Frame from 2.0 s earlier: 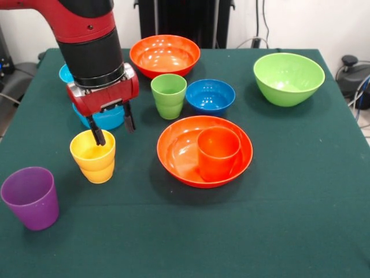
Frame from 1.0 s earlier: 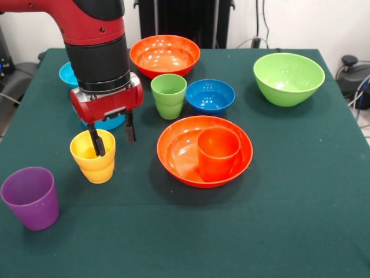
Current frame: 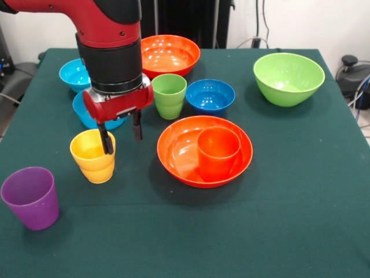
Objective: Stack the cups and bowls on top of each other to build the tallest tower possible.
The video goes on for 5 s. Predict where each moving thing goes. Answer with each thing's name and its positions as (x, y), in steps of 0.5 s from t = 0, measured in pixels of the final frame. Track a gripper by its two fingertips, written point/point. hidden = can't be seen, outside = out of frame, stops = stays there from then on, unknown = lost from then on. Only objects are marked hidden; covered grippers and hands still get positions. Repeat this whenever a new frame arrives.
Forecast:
gripper: (137, 142)/(117, 150) (134, 141)/(114, 150) (125, 141)/(103, 149) (107, 136)/(86, 143) (97, 132)/(75, 138) (99, 129)/(77, 135) (97, 127)/(75, 133) (101, 134)/(79, 141) (111, 143)/(87, 150) (115, 149)/(91, 156) (104, 150)/(80, 156)

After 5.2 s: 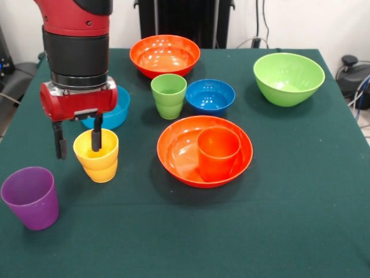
gripper: (101, 150)/(76, 156) (87, 151)/(61, 156) (83, 151)/(57, 156) (82, 154)/(56, 159) (93, 160)/(67, 166) (103, 160)/(78, 167) (108, 159)/(84, 167) (120, 161)/(96, 169) (127, 163)/(104, 171) (118, 162)/(94, 170) (109, 159)/(85, 166)

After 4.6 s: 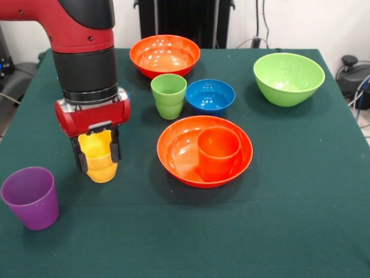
gripper: (114, 161)/(90, 168) (104, 157)/(79, 163) (94, 151)/(69, 158) (82, 147)/(57, 153) (75, 143)/(49, 148) (72, 141)/(47, 146) (74, 140)/(48, 145) (73, 139)/(47, 144) (74, 136)/(50, 141) stops

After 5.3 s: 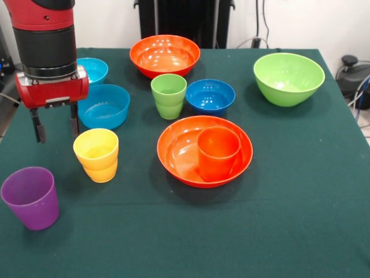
gripper: (75, 135)/(50, 140) (74, 136)/(49, 141) (79, 137)/(55, 143) (86, 139)/(62, 145) (89, 136)/(65, 143) (92, 137)/(68, 144) (98, 140)/(76, 147) stops

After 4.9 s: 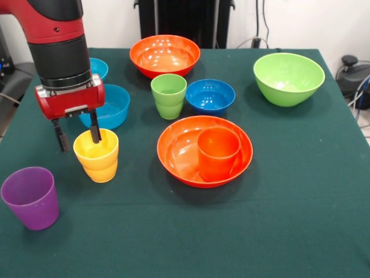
yellow cup: (97, 155) (97, 155) (98, 155) (100, 154) (110, 150) (114, 150) (114, 149) (117, 133) (119, 111) (111, 105) (110, 106)
gripper: (96, 142)/(73, 149) (100, 144)/(78, 150) (102, 144)/(80, 151) (102, 144)/(80, 151) (94, 149)/(94, 149) (97, 150)/(97, 150) (98, 150)/(98, 150) (103, 139)/(103, 139) (106, 116)/(106, 116) (95, 107)/(95, 107) (85, 108)/(85, 108)

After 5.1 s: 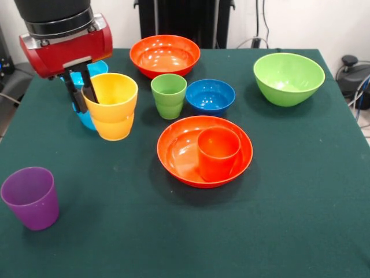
yellow cup: (111, 106) (123, 101) (132, 95) (140, 93) (149, 95) (153, 95) (157, 97) (161, 101) (162, 105) (164, 106) (163, 111)
gripper: (91, 108)/(91, 108) (102, 102)/(102, 102) (110, 96)/(110, 96) (119, 93)/(119, 93) (131, 97)/(131, 97) (133, 97)/(133, 97) (139, 98)/(139, 98) (141, 102)/(141, 102) (143, 105)/(143, 105) (144, 106)/(144, 106) (141, 111)/(141, 111)

